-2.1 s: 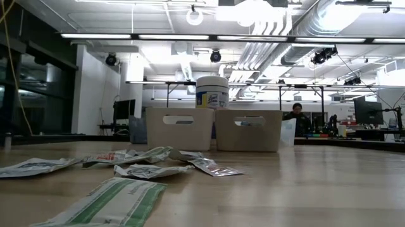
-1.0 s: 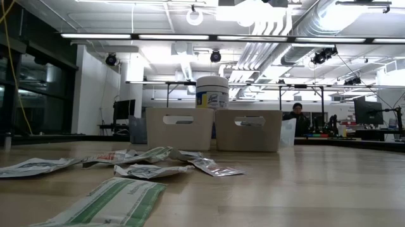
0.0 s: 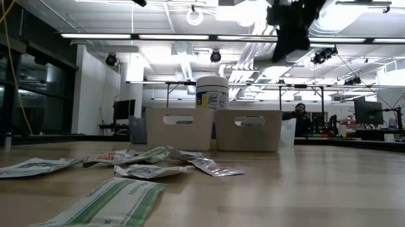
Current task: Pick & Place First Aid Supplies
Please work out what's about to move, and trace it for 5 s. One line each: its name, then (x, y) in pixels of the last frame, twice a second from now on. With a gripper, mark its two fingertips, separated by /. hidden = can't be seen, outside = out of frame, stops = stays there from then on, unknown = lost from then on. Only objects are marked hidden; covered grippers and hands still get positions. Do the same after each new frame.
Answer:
robot's left gripper: (145, 3)/(144, 3) outside outside (117, 3)/(115, 3) (114, 6)/(111, 7) (105, 45)/(99, 47) (95, 83)/(85, 82) (70, 109)/(50, 103) (6, 117)/outside outside outside
robot's right gripper: (273, 61)/(273, 61) (270, 100)/(270, 100) (269, 122)/(269, 122) (271, 126)/(271, 126) (269, 125)/(273, 127) (264, 99)/(271, 102) (262, 51)/(269, 59) (261, 16)/(264, 30) (264, 2)/(265, 18) (268, 6)/(269, 21) (272, 8)/(272, 23)

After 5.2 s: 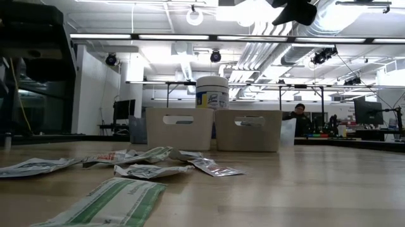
off-white paper packet: hidden hidden hidden (115, 75) (189, 83) hidden (173, 120) (173, 120) hidden hidden hidden
robot's left gripper: outside outside outside (141, 59)/(141, 59) (189, 84)/(189, 84) (183, 99)/(183, 99) (178, 117)/(178, 117) (178, 116)/(178, 117) (180, 103)/(178, 103) (142, 74)/(133, 71) (92, 64)/(73, 58)
robot's right gripper: (273, 9)/(274, 24) (276, 6)/(276, 22) (277, 6)/(276, 22) (277, 7)/(276, 23) (275, 11)/(275, 25) (273, 14)/(275, 26) stops

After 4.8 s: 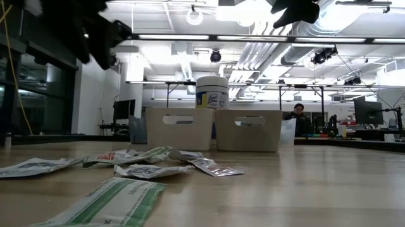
white packet with blue print: (37, 167) (37, 167) (37, 167) (37, 167) (39, 168) (41, 169) (56, 163) (46, 98) (162, 50) (198, 69) (215, 62)
green-striped white packet: (129, 158) (129, 158) (129, 158) (129, 158) (135, 157) (141, 157) stops
robot's left gripper: (108, 70)/(92, 65) (82, 57)/(56, 48) (68, 104)/(17, 88) (56, 130)/(11, 122) (37, 175)/outside (41, 207)/outside (15, 218)/(4, 222) (25, 114)/(24, 114) (155, 58)/(154, 58) (190, 73)/(190, 73) (210, 66)/(210, 66)
robot's right gripper: (272, 15)/(275, 27) (272, 14)/(274, 27) (274, 13)/(275, 27) (276, 15)/(277, 28) (278, 17)/(279, 30) (278, 17)/(279, 30) (278, 17)/(279, 30) (278, 17)/(279, 30) (278, 17)/(279, 30) (278, 17)/(280, 30) (271, 26)/(277, 40)

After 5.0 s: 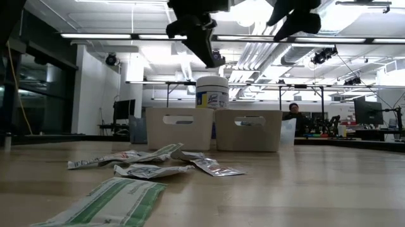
white packet with blue print: (215, 62) (220, 38) (222, 37) (224, 40) (229, 47) (240, 68) (241, 101) (244, 124) hidden hidden hidden
robot's left gripper: (210, 66)/(210, 66) (214, 41)/(214, 42) (216, 40)/(216, 40) (218, 39)/(218, 39) (216, 36)/(212, 39) (207, 11)/(201, 4) (205, 1)/outside (199, 10)/(191, 2) (165, 50)/(153, 40) (135, 83)/(113, 78) (108, 87)/(93, 77)
robot's right gripper: (271, 26)/(277, 40) (227, 29)/(239, 43) (224, 32)/(231, 41) (225, 35)/(226, 35) (231, 42)/(231, 42) (242, 61)/(242, 61) (240, 94)/(240, 94) (238, 96)/(241, 98) (246, 68)/(253, 75) (260, 30)/(264, 41) (270, 31)/(273, 41)

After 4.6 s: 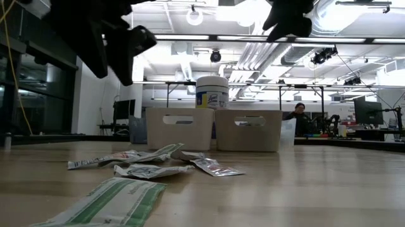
white packet with red print: (104, 160) (104, 160) (104, 160) (104, 155) (100, 132) (105, 76) (136, 46) (153, 77) (154, 94) hidden hidden
robot's left gripper: (129, 85)/(107, 80) (105, 96)/(91, 87) (96, 149)/(85, 151) (90, 171)/(79, 179) (66, 178)/(65, 179) (82, 82)/(82, 82) (125, 52)/(125, 52) (142, 81)/(142, 81) (151, 105)/(151, 105) (153, 119)/(153, 119) (149, 116)/(146, 116)
robot's right gripper: (264, 30)/(267, 41) (271, 30)/(274, 41) (273, 30)/(275, 40) (277, 28)/(279, 39) (277, 27)/(280, 38) (277, 26)/(279, 38) (275, 27)/(278, 38) (272, 30)/(278, 40) (269, 32)/(276, 41) stops

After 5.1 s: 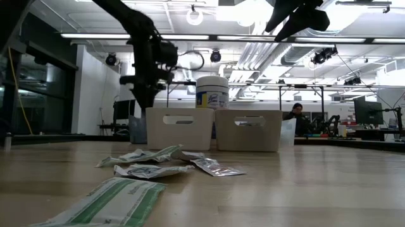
silver foil packet: (215, 168) (215, 168) (215, 168) (215, 168) (215, 168) (217, 167) (222, 165) (232, 166) (233, 166) (232, 151) (225, 78)
robot's left gripper: (149, 112)/(146, 113) (148, 75)/(144, 75) (123, 33)/(119, 30) (102, 35)/(99, 32) (104, 40)/(100, 36) (103, 41)/(100, 37) (101, 43)/(97, 40) (99, 44)/(96, 41) (100, 44)/(96, 41) (100, 43)/(97, 40) (123, 25)/(121, 19)
robot's right gripper: (268, 33)/(276, 41) (268, 18)/(271, 32) (251, 24)/(243, 44) (262, 121)/(240, 124) (240, 134)/(213, 132) (230, 163)/(205, 157) (258, 199)/(235, 188) (260, 211)/(242, 197) (252, 206)/(247, 201) (243, 179)/(243, 179) (234, 101)/(234, 101)

